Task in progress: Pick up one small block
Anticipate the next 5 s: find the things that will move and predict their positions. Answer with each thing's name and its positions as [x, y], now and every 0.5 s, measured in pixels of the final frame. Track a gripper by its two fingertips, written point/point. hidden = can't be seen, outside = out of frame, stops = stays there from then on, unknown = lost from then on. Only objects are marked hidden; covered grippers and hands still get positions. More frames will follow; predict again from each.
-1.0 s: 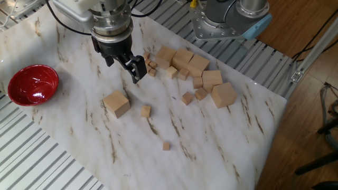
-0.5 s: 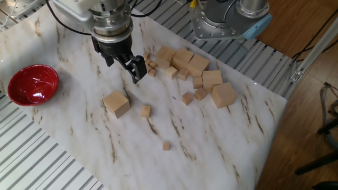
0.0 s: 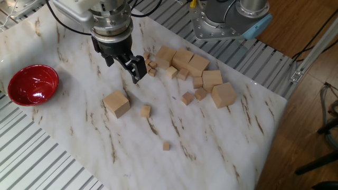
gripper: [136, 80]/[113, 64] [124, 75]/[124, 75] [120, 71]/[120, 71] [130, 69]/[129, 69] [134, 68]/[134, 67] [132, 67]/[131, 67] [129, 67]/[129, 67] [128, 68]/[127, 68] [124, 71]/[124, 71] [128, 75]/[128, 75] [130, 96]/[130, 95]

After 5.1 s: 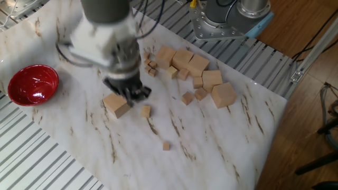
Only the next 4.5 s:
small wooden block: [146, 111] [146, 111] [146, 111] [146, 111] [146, 111] [146, 111] [146, 111] [145, 111] [142, 108] [131, 92]
gripper: [133, 103]/[132, 103] [145, 114]/[145, 114] [158, 114]/[140, 111] [155, 108]/[134, 107] [155, 107]/[134, 106] [157, 109]/[136, 108] [155, 110]/[139, 109] [147, 110]/[147, 110] [145, 106]/[145, 106] [134, 90]/[133, 90]

